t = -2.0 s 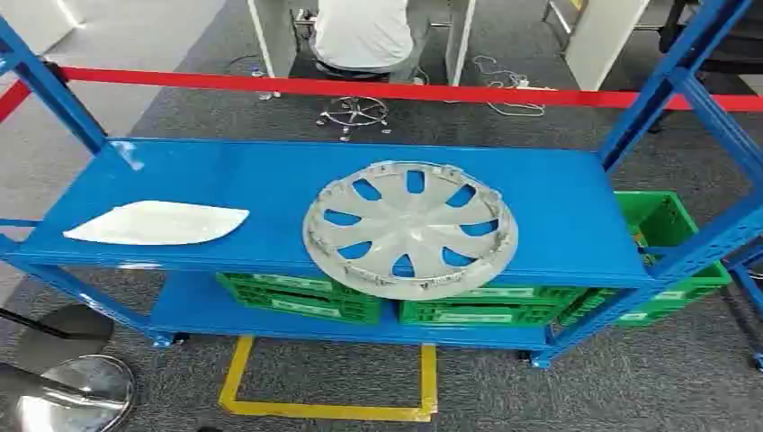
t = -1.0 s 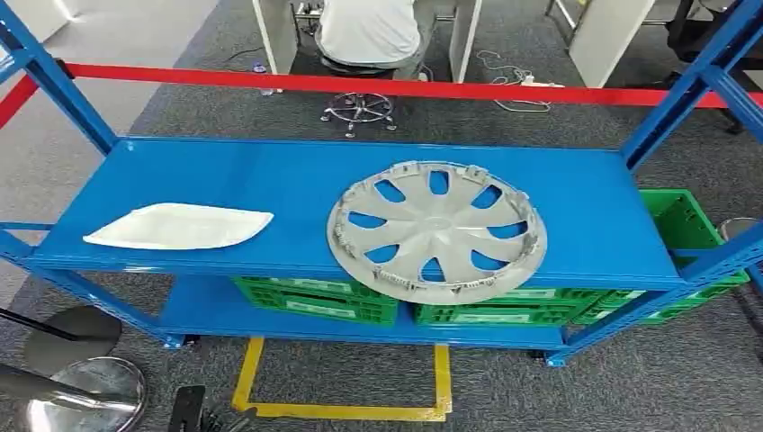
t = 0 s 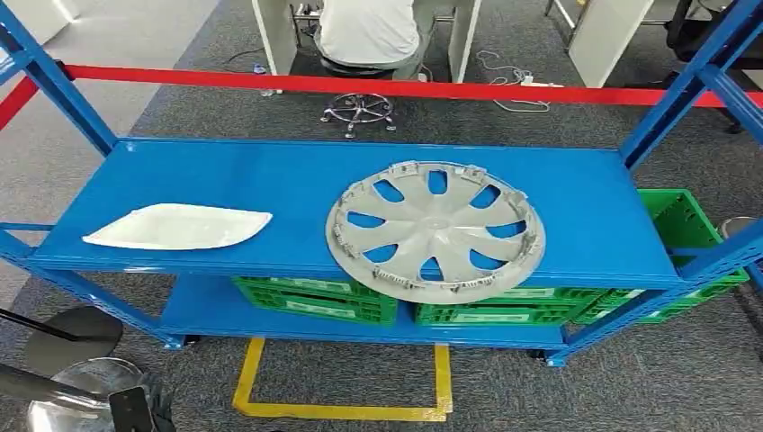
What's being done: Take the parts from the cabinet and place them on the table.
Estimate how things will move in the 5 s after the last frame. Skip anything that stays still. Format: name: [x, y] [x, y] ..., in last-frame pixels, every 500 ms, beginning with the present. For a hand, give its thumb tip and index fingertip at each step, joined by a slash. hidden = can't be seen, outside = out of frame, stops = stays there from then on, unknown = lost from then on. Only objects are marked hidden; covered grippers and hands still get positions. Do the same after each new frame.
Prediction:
white curved plastic cover: [179, 227] [181, 227] [171, 232] [179, 232] [178, 232] [185, 229] [202, 224] [182, 229] [180, 229] [180, 225] [179, 221]
left robot hand: [157, 387]/[129, 380] [132, 350]/[108, 334] [81, 300]/[55, 291] [41, 271]/[2, 277] outside outside [61, 245]/[55, 205] [117, 254]/[124, 218] [130, 254]/[147, 222] [139, 251]/[151, 223] [147, 248]/[156, 224]

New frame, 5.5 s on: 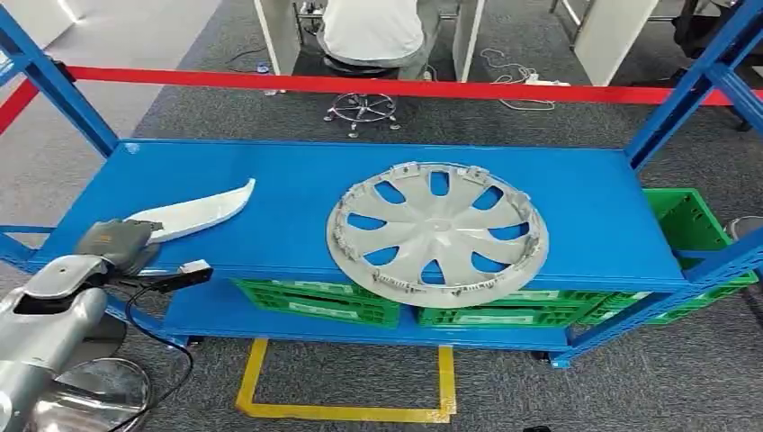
white curved plastic cover: [179, 217] [207, 230] [234, 244] [256, 257] [257, 269] [256, 276] [254, 274] [255, 273] [254, 267] [263, 262] [270, 259]
left robot hand: [156, 245]/[161, 226] [181, 264]/[186, 246] [206, 284]/[211, 266] [228, 303]/[232, 286] [233, 319]/[237, 303] [236, 328]/[239, 312] [234, 325]/[238, 309] [235, 324]/[239, 309] [237, 316]/[242, 302] [243, 311]/[249, 299] [248, 309]/[251, 295]

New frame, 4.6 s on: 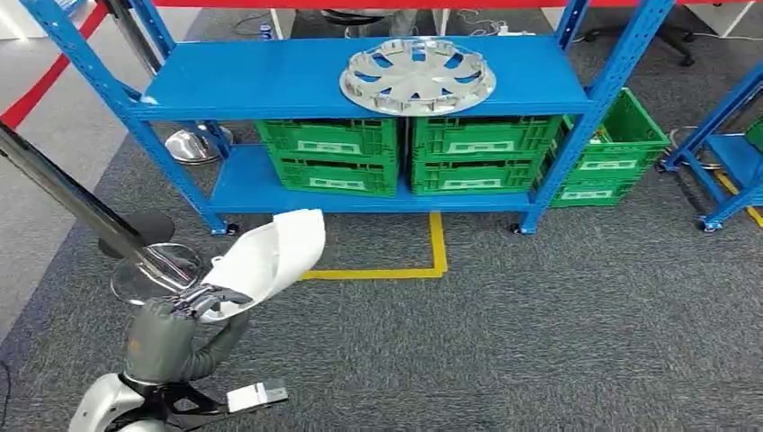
white curved plastic cover: [265, 261] [271, 258] [277, 255] [284, 252] [263, 248] [253, 245] [247, 246] [246, 245] [246, 243] [248, 240] [242, 238]
left robot hand: [244, 310]/[250, 298] [249, 308]/[252, 295] [253, 306]/[253, 291] [258, 304]/[254, 288] [252, 304]/[235, 283] [249, 301]/[229, 279] [241, 300]/[220, 280] [238, 299]/[218, 280] [236, 297]/[218, 278] [237, 294]/[220, 275] [234, 291]/[216, 272]

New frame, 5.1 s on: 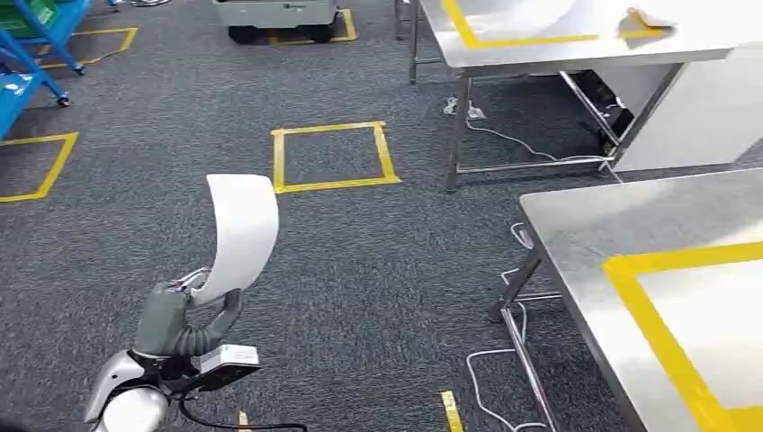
white curved plastic cover: [241, 237] [237, 234] [234, 235] [229, 232] [222, 229] [215, 226] [203, 226] [189, 228] [189, 231] [197, 224] [212, 207]
left robot hand: [234, 290]/[215, 271] [231, 286]/[211, 268] [229, 289]/[209, 271] [227, 286]/[205, 268] [223, 283]/[200, 265] [218, 279]/[195, 263] [210, 279]/[184, 262] [198, 281]/[170, 263] [196, 284]/[170, 266] [201, 278]/[177, 260] [212, 260]/[190, 243]

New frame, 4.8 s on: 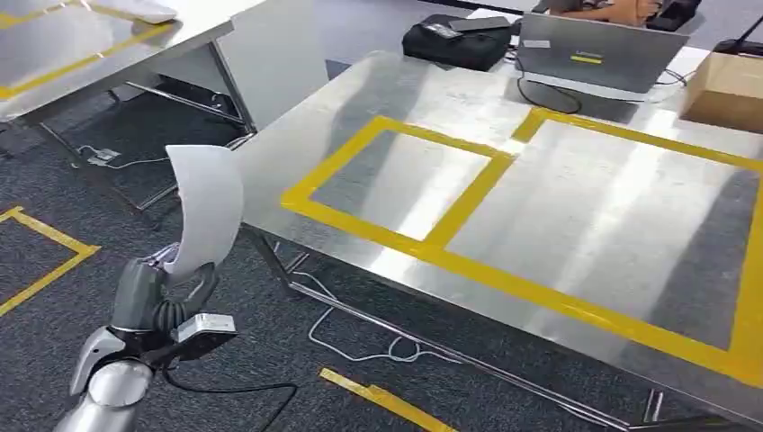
white curved plastic cover: [206, 211] [221, 200] [235, 196] [254, 191] [277, 198] [284, 200] [278, 200] [253, 209] [257, 207] [261, 205] [266, 202]
left robot hand: [209, 265]/[186, 247] [217, 252]/[197, 236] [224, 247]/[209, 229] [236, 236]/[227, 219] [254, 231]/[255, 213] [260, 228]/[265, 210] [255, 228]/[260, 210] [240, 223]/[247, 190] [186, 229]/[193, 210] [131, 234]/[139, 231] [69, 258]/[80, 265]

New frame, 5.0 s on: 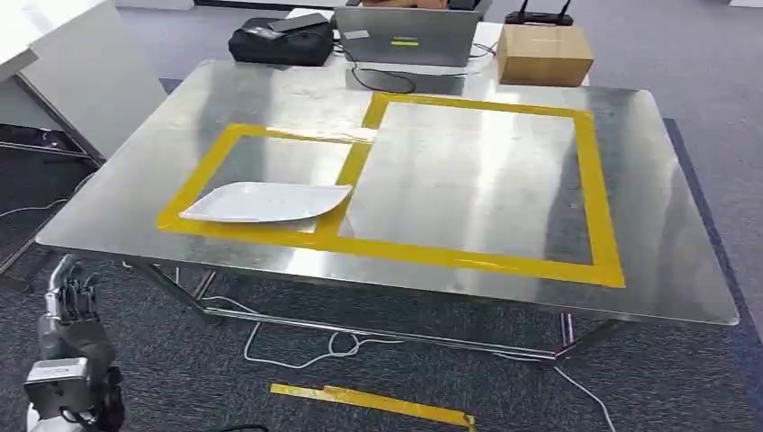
white curved plastic cover: [266, 202] [240, 187] [252, 165] [250, 141] [265, 123] [280, 104] [292, 85] [299, 72] [318, 54] [312, 52] [312, 50]
left robot hand: [69, 258]/[80, 265] [12, 306]/[23, 313] outside [63, 405]/[55, 420] outside outside outside outside outside outside outside

